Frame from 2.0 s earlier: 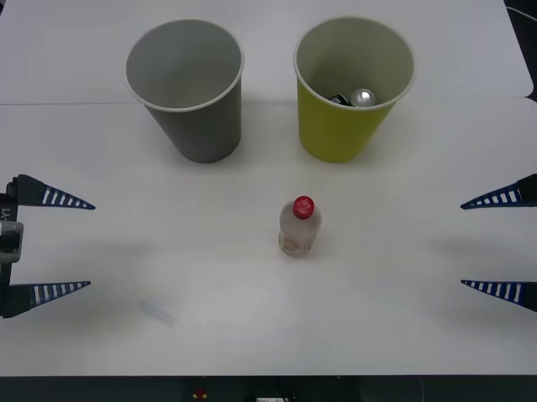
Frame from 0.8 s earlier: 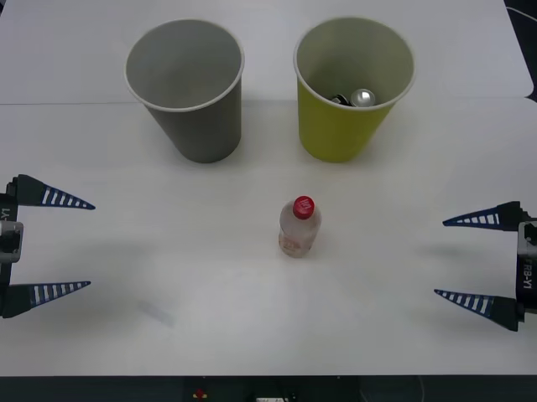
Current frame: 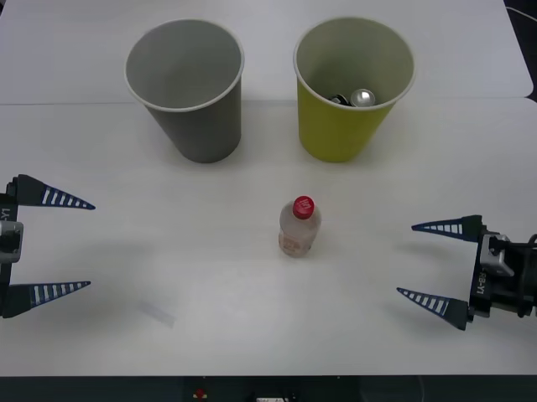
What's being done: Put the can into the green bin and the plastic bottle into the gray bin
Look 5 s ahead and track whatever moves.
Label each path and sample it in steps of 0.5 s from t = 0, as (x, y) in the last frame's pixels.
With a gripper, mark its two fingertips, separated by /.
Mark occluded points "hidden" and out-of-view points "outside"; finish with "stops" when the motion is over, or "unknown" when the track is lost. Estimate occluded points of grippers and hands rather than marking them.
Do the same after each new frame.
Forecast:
clear plastic bottle with red cap: (300, 228) (300, 228) (300, 228) (300, 228) (300, 228) (300, 228) (305, 227) (312, 226) (339, 221) (364, 217) (367, 198)
robot's right gripper: (403, 287)/(415, 230) (374, 280)/(389, 228) (340, 269)/(357, 219) (310, 258)/(330, 208) (290, 252)/(311, 202) (274, 246)/(296, 196) (271, 222)/(278, 208) (286, 224)/(290, 213) (320, 221)/(324, 209) (340, 219)/(346, 206) (342, 192)/(349, 178)

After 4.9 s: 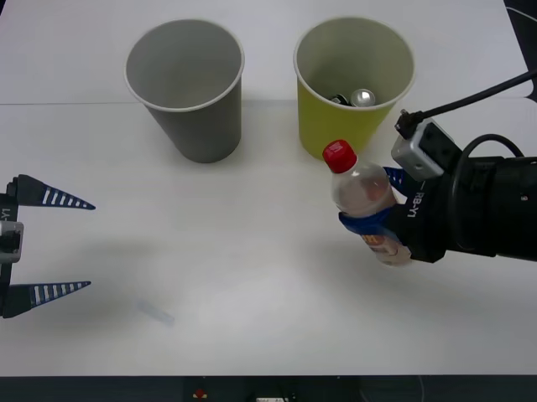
clear plastic bottle with red cap: (369, 204) (348, 157) (305, 92) (272, 63) (239, 34) (200, 6) (183, 7) (175, 11) (180, 43) (200, 104) (216, 96)
robot's right gripper: (344, 202)/(351, 188) (321, 152)/(330, 137) (276, 87)/(286, 73) (235, 27)/(246, 14) outside outside outside outside (133, 8)/outside (129, 11)/outside outside

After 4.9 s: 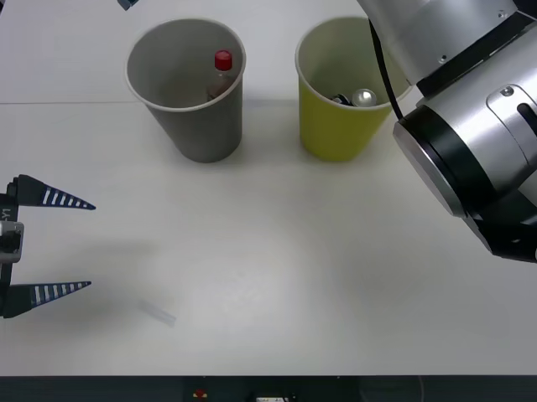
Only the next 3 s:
clear plastic bottle with red cap: (217, 94) (206, 112) (205, 106) (206, 102) (207, 105) stops
robot's right gripper: outside outside (206, 68)/(246, 4) (264, 147)/(298, 79) (309, 203)/(335, 139) (359, 249)/(377, 187) (406, 271)/(417, 206)

